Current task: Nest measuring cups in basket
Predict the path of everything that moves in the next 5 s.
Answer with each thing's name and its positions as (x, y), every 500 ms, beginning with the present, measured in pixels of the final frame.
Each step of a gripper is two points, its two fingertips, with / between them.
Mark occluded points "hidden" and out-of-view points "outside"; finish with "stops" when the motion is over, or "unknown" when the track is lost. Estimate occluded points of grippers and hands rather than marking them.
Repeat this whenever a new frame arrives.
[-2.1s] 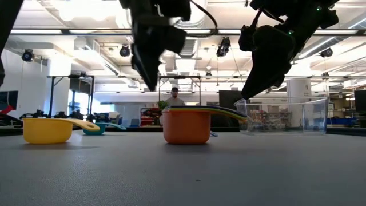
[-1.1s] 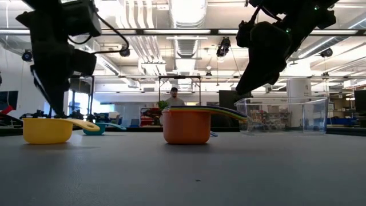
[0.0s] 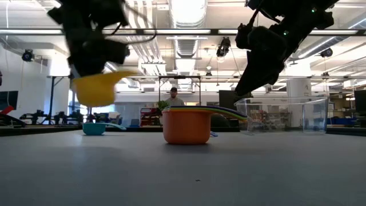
yellow measuring cup: (99, 88) (160, 78) (183, 86) (188, 98) (191, 112) stops
teal measuring cup: (98, 128) (98, 128) (98, 128) (98, 128) (98, 128) (98, 128) (98, 128) (98, 128) (101, 124) (132, 88) (168, 62)
robot's left gripper: (99, 102)/(99, 102) (155, 91)/(155, 91) (187, 94)/(187, 94) (182, 106)/(183, 105) (168, 90)/(170, 86) (127, 90)/(129, 89) (92, 116)/(95, 117) (90, 126)/(96, 131) (101, 130)/(101, 130) (138, 85)/(138, 85) (179, 61)/(179, 60)
robot's right gripper: (233, 103)/(234, 105) (231, 104)/(233, 106) (240, 112)/(242, 113) (240, 112)/(242, 113) (240, 112)/(242, 113) (240, 111)/(242, 113) (240, 111)/(242, 113) (236, 108)/(238, 110) stops

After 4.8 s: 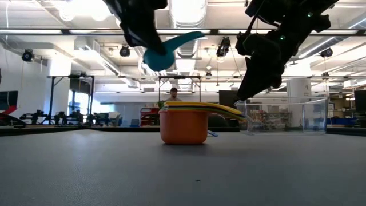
teal measuring cup: (165, 54) (173, 74) (181, 93) (188, 109) (193, 109) stops
red measuring cup: hidden hidden hidden hidden hidden hidden hidden hidden hidden (363, 110) (292, 92)
robot's left gripper: (165, 54)/(165, 54) (198, 74)/(198, 74) (186, 98)/(186, 98) (179, 102)/(179, 99) (171, 65)/(172, 61) (150, 70)/(151, 67) (151, 78)/(152, 75) (165, 75)/(167, 72) (167, 75)/(168, 72) (164, 79)/(166, 76) (164, 79)/(165, 76)
robot's right gripper: (235, 107)/(237, 109) (235, 108)/(237, 110) (236, 108)/(238, 110) (236, 108)/(238, 111) (255, 99)/(254, 106) (360, 99)/(349, 108) outside outside outside outside (267, 98)/(267, 98)

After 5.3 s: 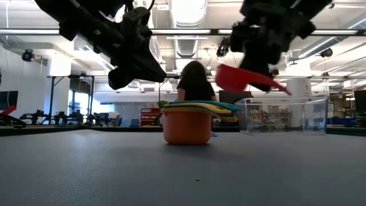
red measuring cup: (239, 79) (202, 89) (198, 101) (196, 106) stops
robot's left gripper: (164, 79)/(165, 77) (164, 80)/(165, 77) (162, 82)/(164, 79) (161, 84)/(162, 81) (161, 85)/(162, 82) (161, 91)/(163, 89) (156, 100)/(160, 97) (168, 119)/(176, 115) (172, 130)/(180, 128) (175, 132)/(175, 132) (168, 85)/(168, 85)
robot's right gripper: (232, 93)/(232, 93) (198, 100)/(198, 100) (194, 109)/(194, 109) (193, 99)/(196, 104) (204, 111)/(206, 115) (212, 103)/(214, 105) (233, 112)/(235, 115) (245, 107)/(246, 110) (251, 105)/(252, 108) (250, 105)/(252, 108) (248, 105)/(249, 108)

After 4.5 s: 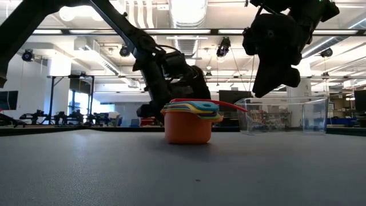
small blue measuring cup: hidden hidden (176, 58) (182, 59) (186, 78) (195, 98) (196, 102) stops
robot's left gripper: (175, 132)/(175, 132) (168, 85)/(168, 85) (166, 64)/(167, 64) (167, 67)/(167, 67) (175, 86)/(175, 86) (170, 95)/(176, 90) (164, 82)/(172, 71) (158, 103)/(159, 102) (161, 127)/(161, 127) (177, 134)/(177, 134) (191, 134)/(191, 134)
robot's right gripper: (250, 105)/(252, 108) (248, 105)/(249, 108) (240, 102)/(242, 104) (237, 101)/(239, 103) (235, 100)/(237, 102) (236, 101)/(238, 103) (237, 103)/(239, 104) (235, 127)/(237, 128) (234, 139)/(236, 141) (225, 134)/(227, 136) (216, 126)/(218, 130)

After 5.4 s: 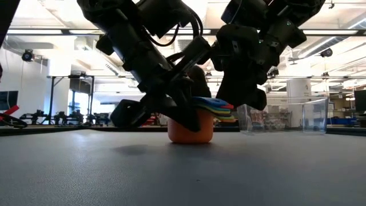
robot's left gripper: (199, 128)/(199, 128) (202, 123)/(202, 123) (180, 120)/(180, 120) (139, 84)/(139, 84) (138, 17)/(138, 17) (122, 9)/(122, 9) (107, 26)/(107, 26) (107, 28)/(107, 28) (109, 33)/(109, 33) stops
robot's right gripper: (210, 120)/(212, 123) (219, 127)/(220, 131) (218, 127)/(220, 130) (214, 115)/(217, 119) (204, 83)/(209, 90) (197, 83)/(213, 99) (186, 102)/(205, 118) (190, 130)/(211, 137) (193, 134)/(215, 141) (197, 149)/(219, 152) (200, 152)/(220, 155)

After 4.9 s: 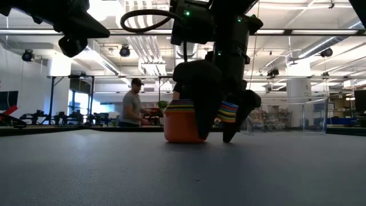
yellow measuring cup: (190, 113) (190, 113) (186, 106) (183, 99) (172, 101) (173, 109) (180, 113) (178, 113) stops
teal measuring cup: (192, 109) (191, 109) (186, 102) (181, 95) (171, 97) (172, 105) (180, 109) (179, 109) stops
red measuring cup: (193, 106) (192, 106) (186, 99) (180, 92) (170, 94) (172, 102) (181, 107) (179, 107) stops
small blue measuring cup: (193, 103) (193, 103) (186, 96) (179, 89) (168, 91) (171, 99) (182, 104) (180, 104) stops
orange measuring cup: (189, 126) (188, 126) (187, 117) (186, 108) (175, 110) (174, 119) (178, 125) (176, 126) stops
green measuring cup: (189, 121) (189, 121) (187, 113) (185, 105) (174, 107) (173, 115) (179, 121) (177, 121) stops
dark gray measuring cup: (190, 117) (189, 117) (187, 109) (184, 102) (173, 104) (173, 112) (180, 117) (178, 117) stops
robot's left gripper: (109, 34)/(109, 34) (110, 35)/(110, 35) (112, 39)/(112, 39) (112, 40)/(112, 40) (112, 40)/(112, 40) (112, 40)/(112, 40) (112, 41)/(112, 41) (112, 45)/(112, 45) stops
robot's right gripper: (199, 152)/(220, 155) (205, 148)/(215, 150) (200, 140)/(206, 141) (195, 119)/(198, 120) (187, 114)/(188, 115) (175, 130)/(177, 131) (196, 143)/(208, 152) (199, 129)/(210, 136) (194, 126)/(204, 130) (198, 128)/(207, 129) (199, 128)/(204, 129)

